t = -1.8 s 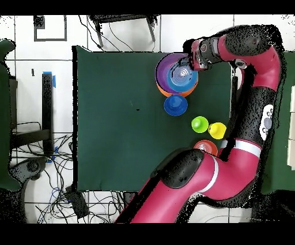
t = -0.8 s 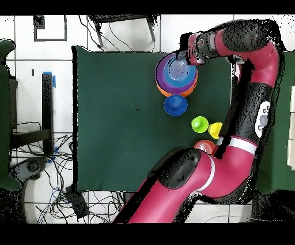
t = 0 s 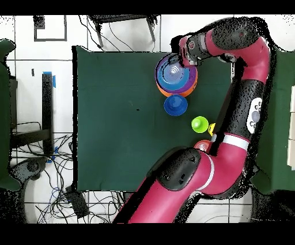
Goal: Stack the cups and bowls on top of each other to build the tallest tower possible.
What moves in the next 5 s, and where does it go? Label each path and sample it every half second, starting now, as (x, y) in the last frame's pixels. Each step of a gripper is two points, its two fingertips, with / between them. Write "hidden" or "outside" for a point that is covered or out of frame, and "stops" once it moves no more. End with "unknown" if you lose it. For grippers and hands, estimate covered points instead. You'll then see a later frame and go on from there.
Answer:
light blue bowl: (173, 74) (172, 77) (177, 72) (179, 66) (173, 60) (166, 56) (164, 56) (168, 57) (172, 58) stops
gripper: (170, 61)/(170, 61) (170, 62)/(170, 62) (175, 57)/(175, 57) (177, 50)/(177, 50) (169, 42)/(169, 42) (162, 40)/(162, 40) (162, 41)/(162, 41) (168, 43)/(168, 43) (172, 43)/(172, 43) stops

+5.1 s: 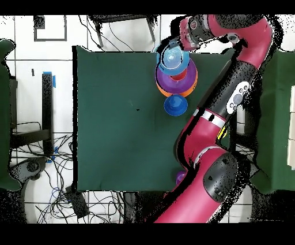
light blue bowl: (173, 58) (173, 60) (174, 61) (175, 61) (176, 62) (177, 64) (179, 64) (174, 56) (166, 43) (177, 34) (196, 13)
gripper: (171, 43)/(171, 43) (171, 44)/(171, 44) (172, 45)/(172, 45) (172, 46)/(172, 46) (173, 47)/(173, 47) (175, 49)/(175, 49) (177, 49)/(177, 49) (177, 44)/(178, 54) stops

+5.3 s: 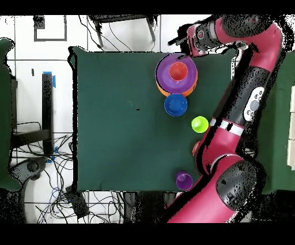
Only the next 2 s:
gripper: (179, 44)/(181, 55) (192, 45)/(194, 56) (197, 55)/(199, 65) (202, 59)/(204, 69) (217, 40)/(220, 51)

